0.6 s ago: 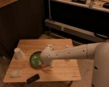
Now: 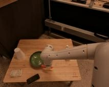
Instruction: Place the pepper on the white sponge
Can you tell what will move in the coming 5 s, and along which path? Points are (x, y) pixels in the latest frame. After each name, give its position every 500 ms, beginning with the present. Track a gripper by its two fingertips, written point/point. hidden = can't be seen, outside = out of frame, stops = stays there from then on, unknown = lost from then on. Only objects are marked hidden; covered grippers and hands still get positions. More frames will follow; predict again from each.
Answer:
red-orange pepper: (47, 67) (41, 66) (36, 65) (32, 66) (30, 67) (27, 68) (25, 70) (23, 71) (22, 71) (20, 71) (19, 71)
green bowl: (38, 59) (37, 58) (37, 57) stops
robot's right gripper: (49, 67)/(49, 68) (46, 66)/(46, 67) (39, 64)/(39, 66) (34, 66)/(35, 67) (32, 66)/(33, 67) (31, 67)/(31, 68) (28, 69)/(29, 70) (25, 71)/(26, 72) (24, 71)/(25, 72) (23, 71)/(23, 72) (22, 71)/(22, 72)

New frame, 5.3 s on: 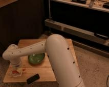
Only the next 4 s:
red-orange pepper: (18, 71) (17, 70) (15, 70) (14, 69) (15, 69) (16, 69) (16, 69) (17, 69) (17, 69)
robot's right gripper: (21, 71)/(21, 72) (20, 71)/(20, 72) (18, 70)/(19, 71) (17, 69)/(17, 70) (18, 69)/(18, 70) (18, 69)/(18, 70) (18, 69)/(19, 70) (19, 68)/(20, 72) (19, 67)/(20, 74)

